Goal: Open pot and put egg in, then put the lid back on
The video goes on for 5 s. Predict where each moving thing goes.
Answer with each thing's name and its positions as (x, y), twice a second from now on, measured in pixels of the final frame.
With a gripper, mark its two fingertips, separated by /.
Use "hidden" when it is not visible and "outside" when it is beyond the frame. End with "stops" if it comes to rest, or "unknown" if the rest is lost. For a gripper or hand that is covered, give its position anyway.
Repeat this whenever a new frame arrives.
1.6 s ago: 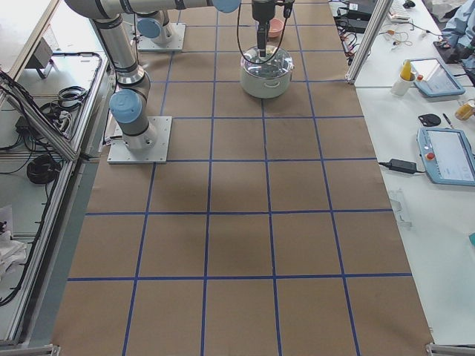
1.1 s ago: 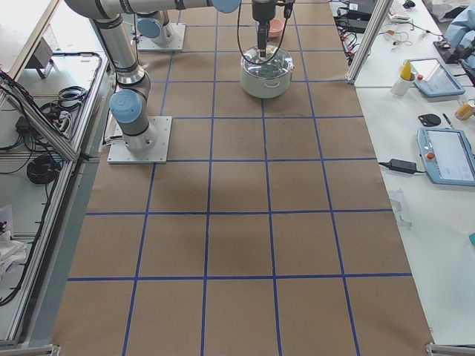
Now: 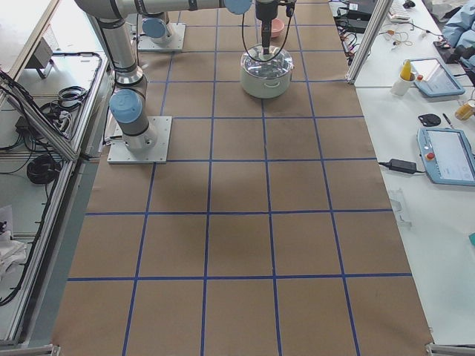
glass pot lid: (266, 62) (266, 62) (266, 62) (267, 62) (269, 60) (275, 62) (282, 75) (279, 93) (276, 111) (276, 117) (277, 117)
robot's left gripper: outside outside (263, 2)/(278, 6) (267, 12)/(279, 16) (266, 16)/(278, 20) (266, 18)/(277, 21) (265, 24)/(277, 28) (266, 26)/(275, 29) (265, 27)/(276, 31) (265, 29)/(275, 33) (266, 31)/(274, 34)
robot's right gripper: (268, 42)/(267, 55) (275, 47)/(273, 59) (271, 48)/(269, 61) (267, 52)/(266, 64) (267, 54)/(267, 61) (275, 48)/(275, 56) (285, 70)/(286, 78) (281, 91)/(281, 100) (277, 105)/(276, 114) (273, 112)/(273, 121) (277, 114)/(277, 122)

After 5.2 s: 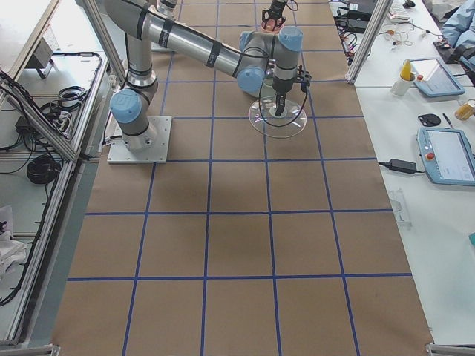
glass pot lid: (278, 117) (276, 111) (275, 108) (275, 108) (276, 108) (276, 108) (276, 108) (276, 108) (274, 100) (271, 84) (267, 68)
brown egg: (273, 27) hidden hidden (268, 13) hidden hidden hidden hidden (265, 75) stops
robot's left gripper: (266, 33)/(273, 36) (267, 34)/(274, 36) (268, 33)/(275, 35) (265, 19)/(272, 22) (266, 10)/(275, 12) (270, 27)/(279, 29) (271, 59)/(280, 61) (264, 68)/(273, 71) (262, 60)/(276, 64) (274, 25)/(282, 34) outside/(281, 5)
robot's right gripper: (278, 109)/(278, 117) (276, 99)/(276, 107) (275, 98)/(276, 106) (276, 98)/(276, 106) (276, 98)/(276, 106) (276, 98)/(277, 106) (276, 98)/(277, 106) (276, 98)/(277, 106) (277, 97)/(278, 106) (278, 90)/(279, 99) (270, 61)/(269, 70)

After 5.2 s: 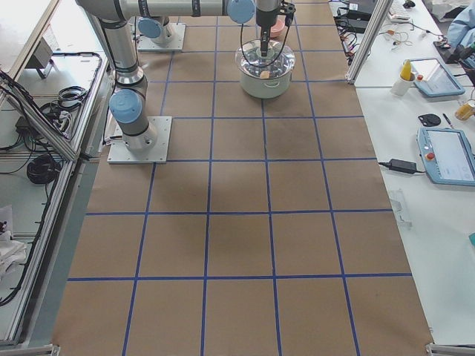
robot's left gripper: outside/(279, 2) outside outside outside outside outside stops

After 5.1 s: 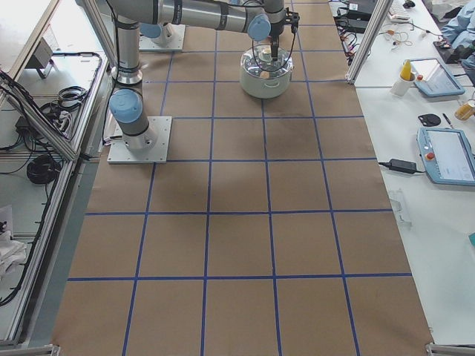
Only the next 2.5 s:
robot's right gripper: (276, 49)/(275, 63) (273, 55)/(275, 70) (259, 49)/(261, 64) stops

